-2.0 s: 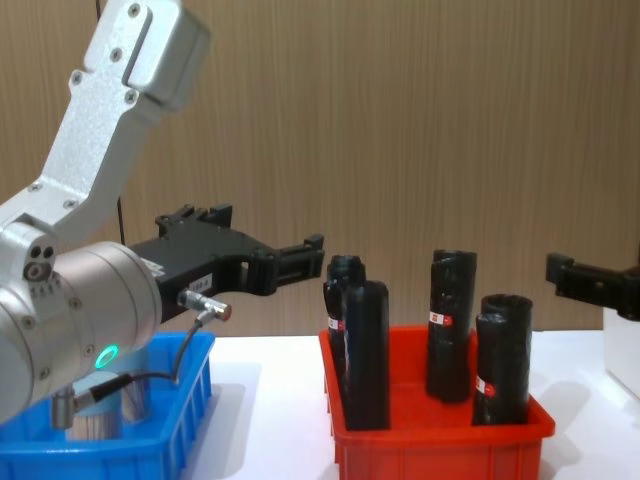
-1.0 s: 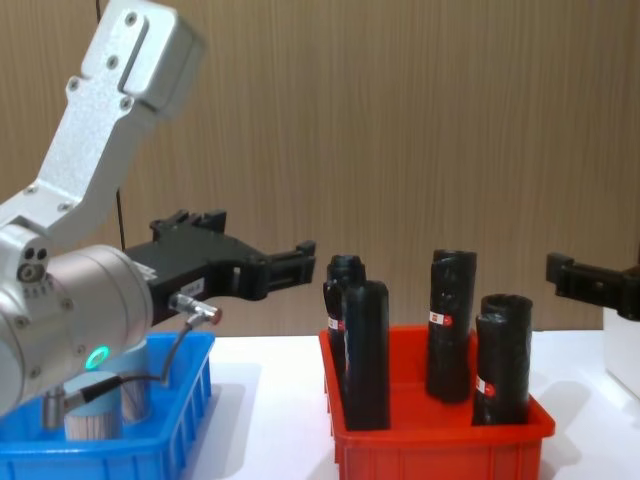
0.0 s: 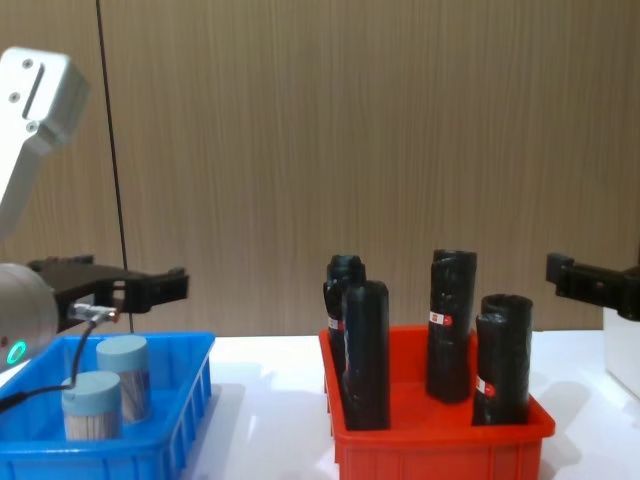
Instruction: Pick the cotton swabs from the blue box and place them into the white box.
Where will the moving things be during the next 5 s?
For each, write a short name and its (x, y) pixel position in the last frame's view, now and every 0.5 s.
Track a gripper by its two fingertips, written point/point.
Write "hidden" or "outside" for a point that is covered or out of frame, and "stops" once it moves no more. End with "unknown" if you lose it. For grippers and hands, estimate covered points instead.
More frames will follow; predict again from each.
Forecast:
clear swab jar with light blue lid: (94, 418) (94, 418) (94, 418) (94, 418) (94, 418) (90, 417) (91, 388) (114, 323) (161, 270) (228, 242) (294, 237)
left gripper: (181, 283)/(87, 268) (138, 319)/(42, 313) (129, 355)/(36, 350) (135, 381)/(44, 374) (142, 399)/(55, 391) (128, 402)/(72, 395) (128, 372)/(72, 367) (149, 308)/(93, 302) (195, 256)/(139, 250) (259, 223)/(212, 220) (324, 214)/(288, 212)

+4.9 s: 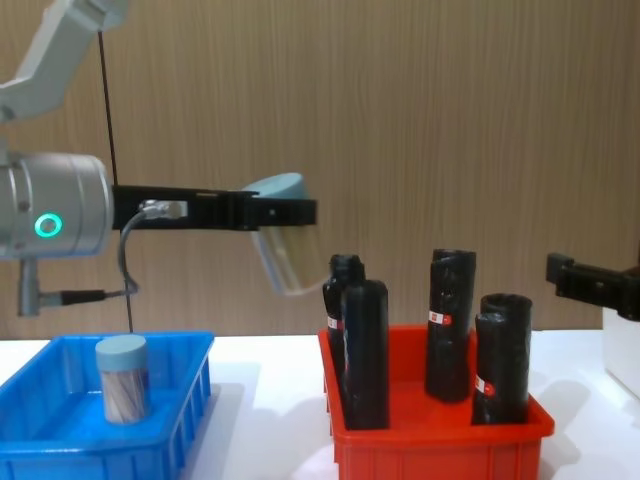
clear swab jar with light blue lid: (286, 234) (326, 247) (350, 255) stops
left gripper: (316, 212)/(278, 210) (354, 223)/(325, 220) (376, 230)/(354, 226) stops
right gripper: (552, 269)/(638, 250) (552, 269)/(638, 250) (552, 269)/(638, 250) (549, 268)/(637, 249) (529, 263)/(616, 243) (489, 264)/(565, 239) (440, 281)/(505, 252) (404, 297)/(453, 266) (364, 297)/(419, 263) (330, 298)/(389, 262) (314, 296)/(364, 263)

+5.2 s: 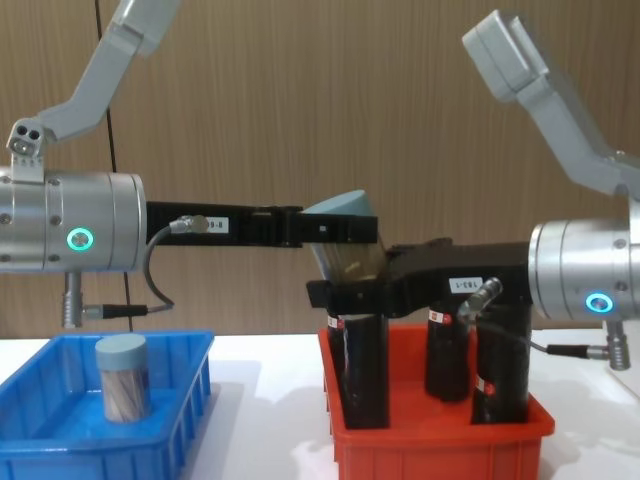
clear swab jar with light blue lid: (348, 255) (345, 256) (363, 246) (432, 227) (534, 188) (623, 168) hidden hidden hidden hidden hidden
left gripper: (377, 229)/(355, 226) (380, 229)/(351, 226) (382, 229)/(343, 226) (383, 229)/(341, 226) (383, 229)/(341, 226) (383, 229)/(341, 226) (383, 229)/(341, 226) (383, 229)/(341, 226) (382, 231)/(339, 227) (377, 247)/(321, 238) (364, 265)/(292, 245)
right gripper: (311, 294)/(355, 264) (308, 292)/(338, 271) (328, 280)/(355, 261) (398, 259)/(430, 241) (496, 218)/(534, 204) (584, 195)/(627, 184) outside outside outside outside outside

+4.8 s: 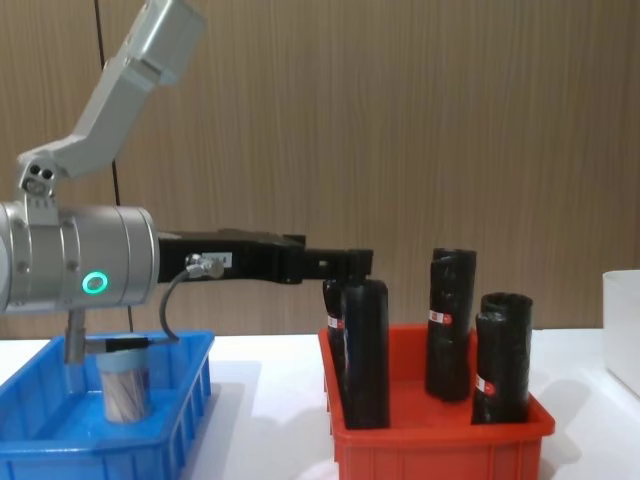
left gripper: (370, 264)/(301, 247) (354, 267)/(278, 242) (338, 269)/(256, 238) (324, 260)/(235, 226) (317, 254)/(226, 220) stops
right gripper: outside outside (583, 283)/(638, 266) (562, 274)/(638, 255) (552, 269)/(638, 250) (550, 273)/(638, 254) (540, 298)/(629, 281) (513, 331)/(593, 311) (488, 340)/(561, 321) (478, 339)/(543, 326) (481, 336)/(518, 324)

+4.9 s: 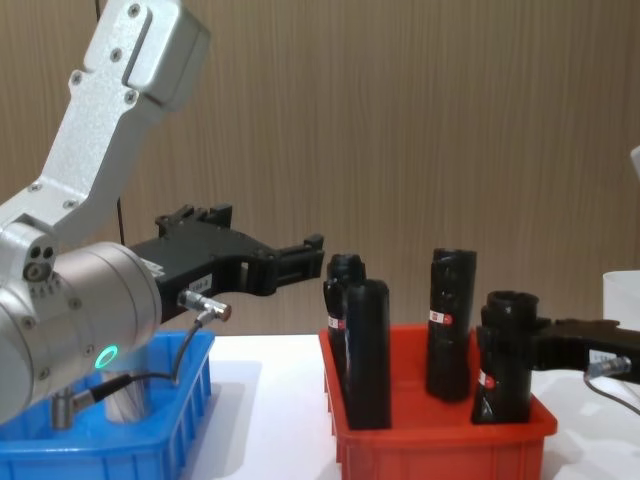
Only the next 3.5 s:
black garbage bag roll: (504, 375) (506, 361) (518, 287) (579, 204) hidden hidden hidden hidden
right gripper: (480, 339)/(518, 327) (484, 323)/(516, 312) (500, 241)/(532, 233) (564, 159)/(599, 155) outside outside outside outside

